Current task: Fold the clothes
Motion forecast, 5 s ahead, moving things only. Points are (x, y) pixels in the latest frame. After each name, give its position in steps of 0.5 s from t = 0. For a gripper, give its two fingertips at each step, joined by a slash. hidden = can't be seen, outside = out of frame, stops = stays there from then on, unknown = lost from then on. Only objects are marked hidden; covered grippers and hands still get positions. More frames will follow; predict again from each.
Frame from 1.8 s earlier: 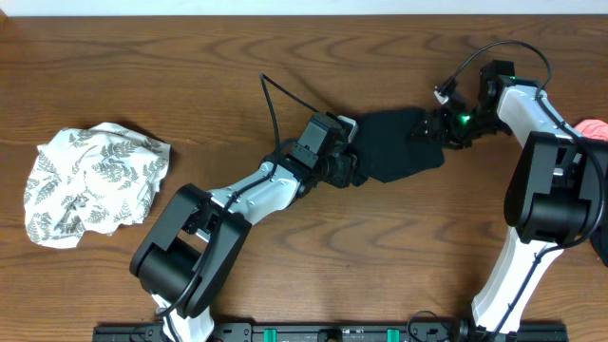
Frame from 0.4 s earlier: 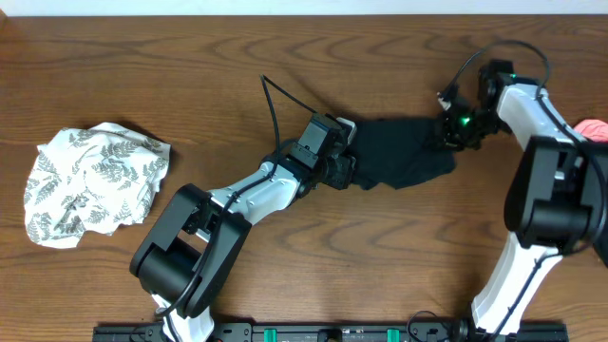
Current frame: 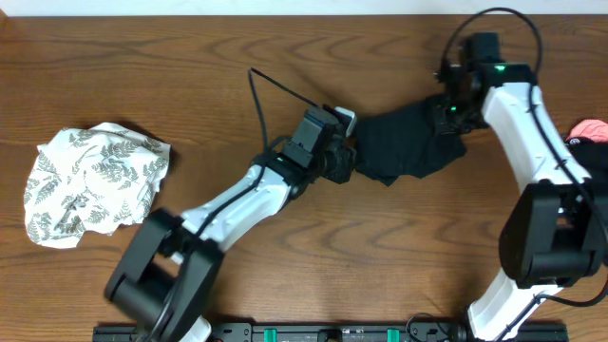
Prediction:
black garment: (409, 142) (399, 144) (401, 144) (398, 148) (397, 154) (391, 158) (371, 158) (361, 158) (344, 158) (331, 159) (332, 159)
robot's left gripper: (338, 146)/(358, 156) (329, 142)/(351, 152) (364, 124)/(365, 124) (384, 146)/(385, 146) (386, 151)/(386, 151) (386, 150)/(386, 150) (355, 150)/(357, 149) (327, 135)/(332, 134) (272, 115)/(277, 113) (265, 135)/(269, 133) (297, 153)/(300, 151)
robot's right gripper: (440, 126)/(440, 126) (430, 124)/(430, 124) (426, 126)/(427, 126) (423, 128)/(423, 128) (413, 138)/(414, 138) (406, 146)/(406, 146) (392, 148)/(393, 148) (390, 153)/(390, 153) (368, 144)/(368, 144) (356, 148)/(356, 148) (357, 150)/(358, 150)

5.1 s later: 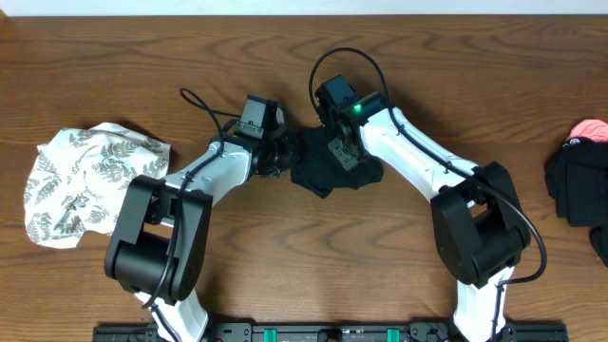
black garment: (333, 160) (331, 161) (326, 162) (324, 162) (327, 162) (329, 162) (329, 161) (326, 164) stops
robot's left gripper: (299, 155)/(302, 154) (301, 159)/(304, 157) (301, 159)/(304, 157) (302, 158)/(304, 157) (302, 158)/(304, 156) (303, 157)/(305, 156) (303, 157)/(305, 156) (302, 152)/(305, 151) (291, 163)/(294, 163) (282, 136)/(287, 136) (313, 146)/(318, 146)
robot's right gripper: (357, 151)/(357, 151) (346, 157)/(346, 157) (315, 168)/(330, 158) (319, 163)/(320, 163) (327, 147)/(327, 147) (308, 162)/(321, 153) (350, 141)/(356, 138) (324, 150)/(324, 150) (305, 164)/(305, 164) (333, 144)/(333, 144) (345, 160)/(345, 160)

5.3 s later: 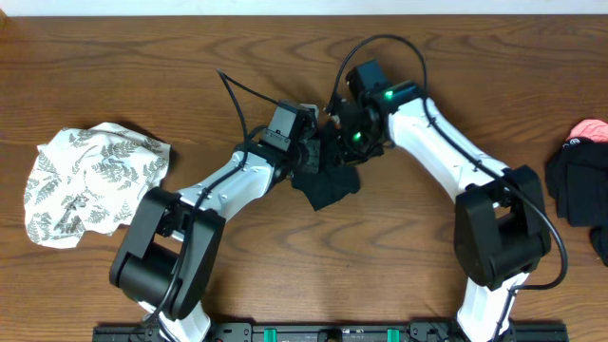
black garment: (325, 167) (320, 165) (315, 160) (312, 158) (310, 158) (306, 159) (307, 161) (309, 161) (300, 143) (249, 118) (140, 122)
robot's left gripper: (314, 150)/(318, 151) (309, 148)/(313, 148) (292, 126)/(306, 127) (260, 154)/(285, 146) (252, 164)/(273, 148) (266, 174)/(287, 160) (284, 170)/(305, 158) (296, 167)/(298, 165) (301, 164)/(302, 163) (254, 109)/(256, 108) (117, 130)/(117, 128)
robot's right gripper: (331, 163)/(331, 163) (349, 200)/(349, 200) (353, 182)/(353, 182) (345, 151)/(346, 151) (321, 133)/(321, 133) (307, 152)/(307, 152) (308, 155)/(308, 155) (309, 156)/(309, 156) (371, 116)/(371, 116) (386, 118)/(386, 118) (388, 123)/(388, 123)

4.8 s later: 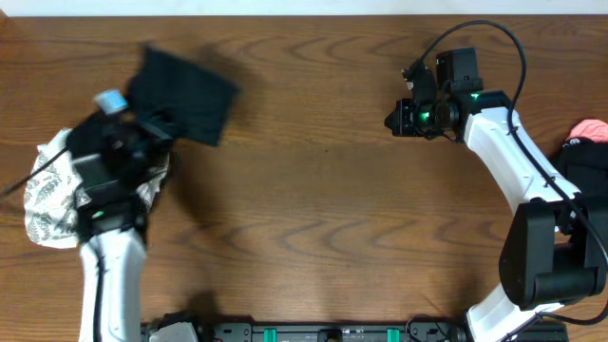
black garment: (181, 97) (80, 160) (79, 167) (77, 175) (76, 182) stops
robot's left gripper: (166, 109)/(167, 107) (80, 170)/(79, 167) (78, 205)/(77, 190) (70, 204)/(60, 165) (74, 174)/(58, 139) (182, 120)/(194, 116) (243, 155)/(279, 141) (214, 170)/(259, 167) stops
robot's right gripper: (387, 122)/(387, 122) (389, 123)/(389, 123) (391, 127)/(391, 127) (392, 129)/(392, 129) (392, 129)/(392, 129) (407, 124)/(408, 124) (443, 98)/(448, 98) (426, 97)/(473, 105) (426, 97)/(473, 105) (431, 112)/(478, 120) (467, 125)/(531, 118)

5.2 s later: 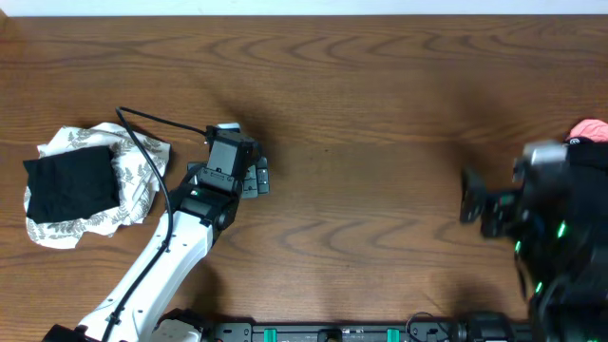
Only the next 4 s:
robot's left gripper: (210, 168)/(256, 166) (209, 168)/(256, 166) (209, 168)/(255, 166) (209, 168)/(255, 166) (209, 168)/(255, 166) (172, 177)/(222, 167) (159, 209)/(207, 199) (167, 212)/(213, 204) (166, 212)/(212, 204)
robot's right gripper: (463, 173)/(526, 166) (444, 219)/(497, 216) (433, 221)/(482, 219) stops

